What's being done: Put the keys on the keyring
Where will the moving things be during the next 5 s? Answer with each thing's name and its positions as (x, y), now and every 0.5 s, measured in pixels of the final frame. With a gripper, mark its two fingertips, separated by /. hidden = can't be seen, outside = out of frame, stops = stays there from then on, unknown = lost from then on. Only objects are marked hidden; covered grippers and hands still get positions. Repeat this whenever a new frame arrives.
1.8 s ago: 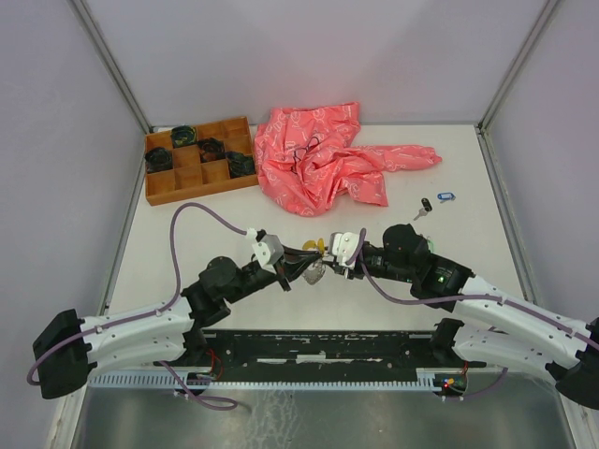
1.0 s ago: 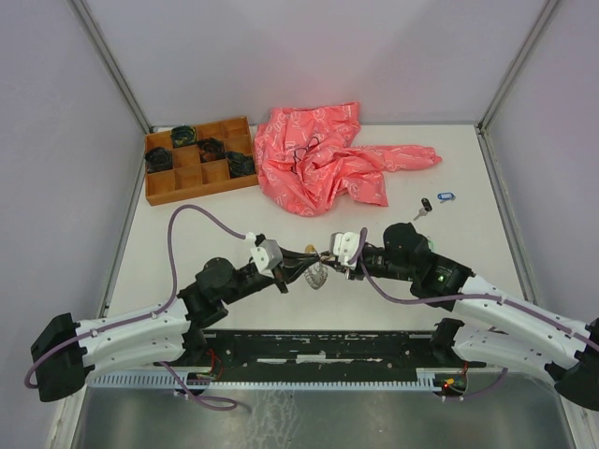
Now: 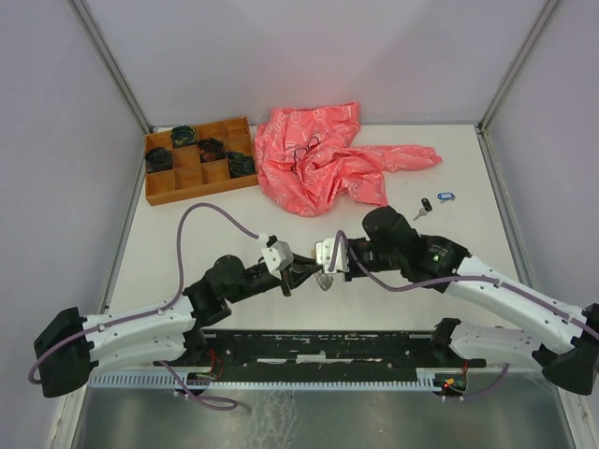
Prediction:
large metal keyring with yellow grip: (323, 271) (324, 272) (320, 262) (319, 258) (318, 254) (318, 250) (317, 249) (315, 252) hidden hidden hidden
robot's left gripper: (322, 263)/(323, 265) (324, 264)/(325, 268) (321, 250)/(323, 255) (328, 243)/(329, 247) (328, 243)/(328, 243) (321, 239)/(321, 239) (321, 233)/(321, 233) (314, 240)/(315, 242) (319, 245)/(321, 248) (322, 248)/(323, 252) (319, 251)/(322, 259)
robot's right gripper: (328, 262)/(328, 262) (328, 260)/(328, 260) (330, 244)/(330, 244) (332, 241)/(332, 241) (331, 241)/(331, 241) (327, 240)/(327, 240) (322, 239)/(322, 239) (324, 240)/(324, 240) (328, 247)/(328, 247) (330, 251)/(330, 251) (329, 252)/(329, 252)

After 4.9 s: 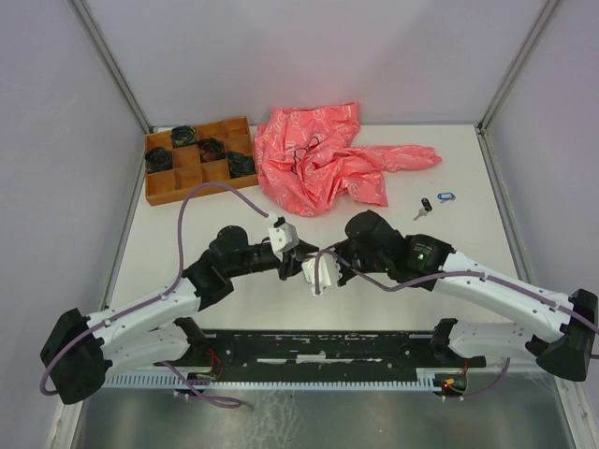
key with yellow tag: hidden hidden (326, 249) hidden hidden hidden (324, 240) (325, 246) (329, 251) (334, 254) (339, 254)
robot's left gripper: (319, 250)/(322, 257) (318, 250)/(320, 259) (321, 253)/(323, 261) (324, 255)/(324, 255) (322, 249)/(322, 249) (321, 240)/(321, 240) (318, 234)/(318, 234) (312, 236)/(312, 237) (308, 246)/(312, 252) (319, 250)/(321, 258) (328, 252)/(328, 261)
robot's right gripper: (329, 252)/(329, 252) (328, 252)/(328, 252) (328, 253)/(328, 253) (328, 253)/(328, 253) (328, 249)/(328, 249) (325, 244)/(325, 244) (318, 244)/(318, 244) (321, 245)/(321, 245) (332, 253)/(332, 253) (334, 256)/(334, 256) (335, 259)/(335, 259)

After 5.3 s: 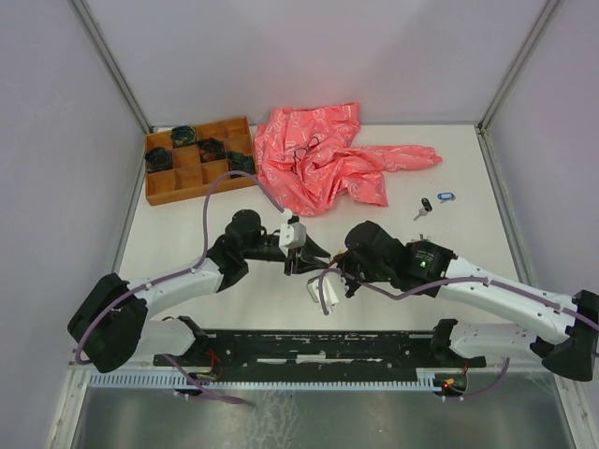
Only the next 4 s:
large metal keyring with yellow grip: hidden hidden (324, 259) (316, 248) (311, 237) (297, 234) (288, 238) stops
key with yellow tag: (338, 254) (335, 258) hidden hidden (305, 221) (310, 242) (306, 260) (304, 268) (304, 268)
robot's left gripper: (331, 257)/(330, 266) (332, 263)/(332, 263) (325, 255)/(325, 255) (314, 242)/(314, 242) (312, 229)/(312, 229) (304, 239)/(305, 239) (258, 224)/(285, 228) (214, 214)/(243, 219) (215, 224)/(246, 230)
robot's right gripper: (335, 259)/(335, 259) (336, 258)/(336, 258) (334, 254)/(334, 254) (338, 254)/(342, 238) (350, 247)/(379, 228) (375, 232)/(411, 223) (384, 228)/(422, 219) (402, 225)/(443, 217) (400, 224)/(440, 215)

